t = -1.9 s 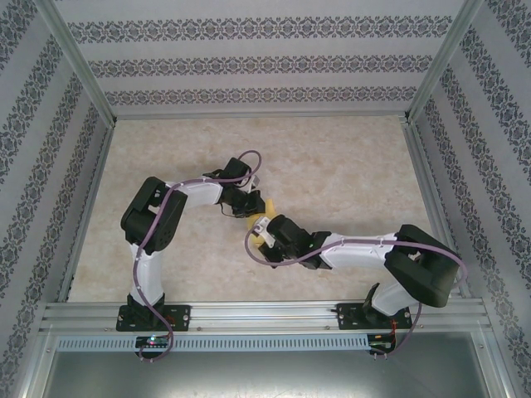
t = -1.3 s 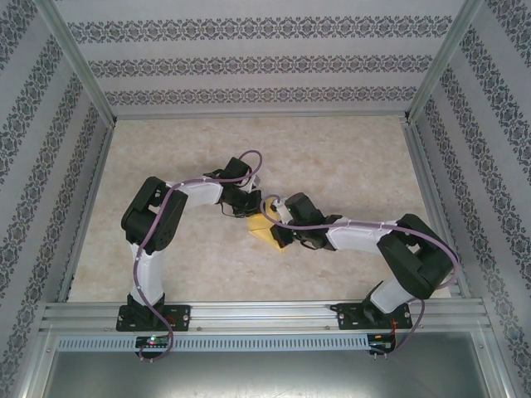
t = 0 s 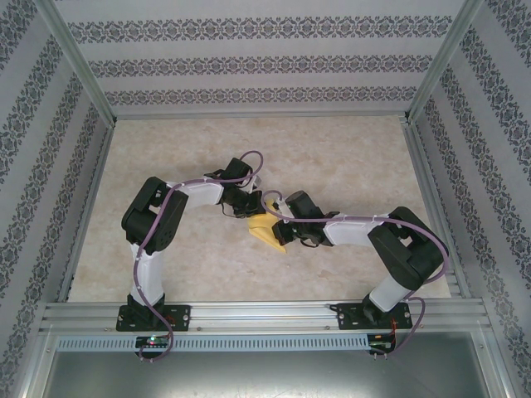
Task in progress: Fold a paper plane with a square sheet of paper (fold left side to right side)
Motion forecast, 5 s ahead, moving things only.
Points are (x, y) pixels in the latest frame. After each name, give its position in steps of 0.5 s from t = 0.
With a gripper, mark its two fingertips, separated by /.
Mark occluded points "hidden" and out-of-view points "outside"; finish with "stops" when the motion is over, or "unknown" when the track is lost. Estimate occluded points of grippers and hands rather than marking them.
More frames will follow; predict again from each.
robot's left gripper: (264, 214)/(265, 214) (264, 214)/(265, 214) (264, 214)/(266, 214) (264, 205)/(271, 204) (252, 205)/(253, 205) (264, 221)/(265, 221) (262, 232)/(263, 232) (260, 234)/(260, 234) stops
robot's right gripper: (275, 231)/(275, 231) (276, 230)/(276, 230) (277, 232)/(277, 232) (276, 232)/(276, 232) (276, 232)/(276, 232) (277, 233)/(277, 233) (277, 233)/(277, 233) (277, 233)/(277, 233) (275, 222)/(280, 221) (268, 237)/(271, 237) (268, 245)/(270, 245)

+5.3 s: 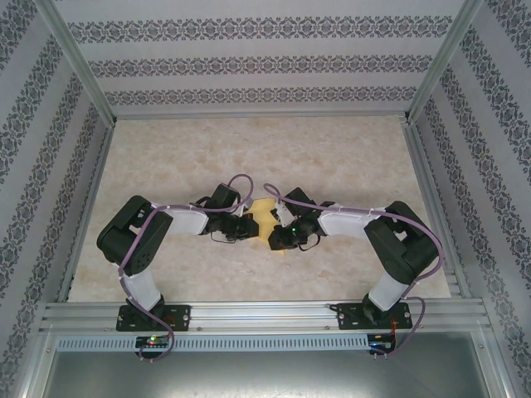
robot's left gripper: (259, 235)/(260, 235) (259, 235)/(260, 235) (259, 236)/(260, 236) (259, 236)/(260, 236) (259, 236)/(260, 236) (258, 231)/(259, 231) (268, 238)/(269, 238) (272, 244)/(272, 244) (271, 244)/(271, 244) (257, 234)/(258, 234) (240, 223)/(241, 223)
robot's right gripper: (271, 247)/(273, 247) (272, 248)/(274, 248) (275, 252)/(276, 252) (288, 261)/(289, 261) (277, 247)/(277, 247) stops

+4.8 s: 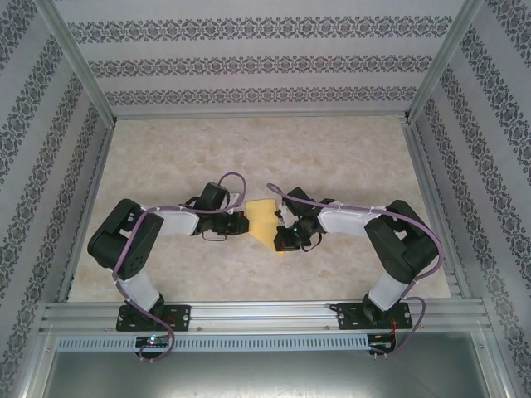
robot's left gripper: (248, 228)/(249, 228) (236, 215)/(241, 214) (236, 229)/(247, 225) (247, 238)/(258, 233) (254, 231)/(266, 227) (254, 233)/(264, 229) (261, 229)/(267, 227) (262, 227)/(268, 224) (264, 224)/(270, 221) (260, 226)/(268, 222) (248, 225)/(262, 218)
robot's right gripper: (279, 250)/(279, 250) (280, 242)/(284, 242) (275, 233)/(286, 231) (279, 232)/(280, 232) (281, 232)/(281, 232) (281, 232)/(282, 232) (284, 229)/(294, 226) (275, 249)/(285, 243) (274, 245)/(283, 239) (276, 243)/(281, 240) (275, 241)/(278, 239)

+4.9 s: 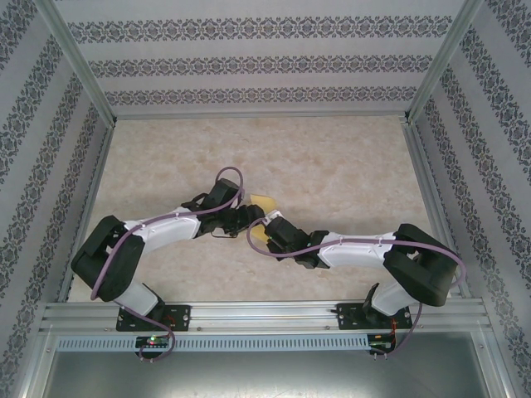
robot's left gripper: (249, 226)/(264, 220) (238, 215)/(252, 207) (237, 227)/(248, 221) (248, 229)/(257, 224) (255, 226)/(264, 221) stops

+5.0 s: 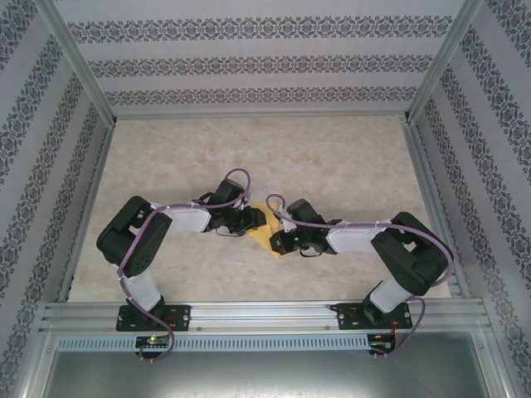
robot's right gripper: (271, 245)/(272, 244) (270, 241)/(275, 240) (274, 225)/(279, 226) (269, 227)/(274, 228) (267, 228)/(269, 229) (271, 230)/(271, 230) (276, 231)/(276, 231) stops

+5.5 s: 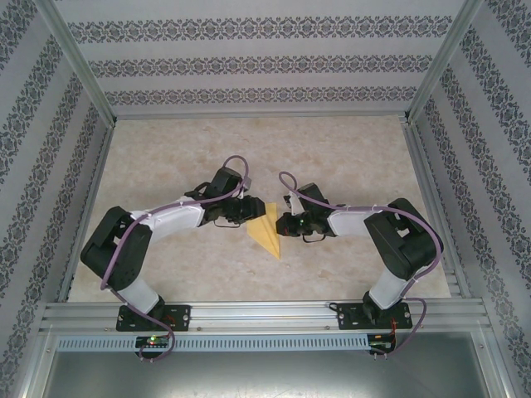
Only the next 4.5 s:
robot's left gripper: (258, 216)/(265, 213) (268, 219)/(272, 217) (266, 221)/(271, 219) (263, 225)/(267, 223) stops
robot's right gripper: (277, 230)/(277, 230) (276, 230)/(276, 230) (276, 230)/(276, 230) (276, 230)/(276, 230) (275, 222)/(280, 222) (266, 241)/(268, 241) (267, 247)/(270, 247) (268, 249)/(271, 249) (271, 254)/(274, 254) (275, 254)/(278, 253)

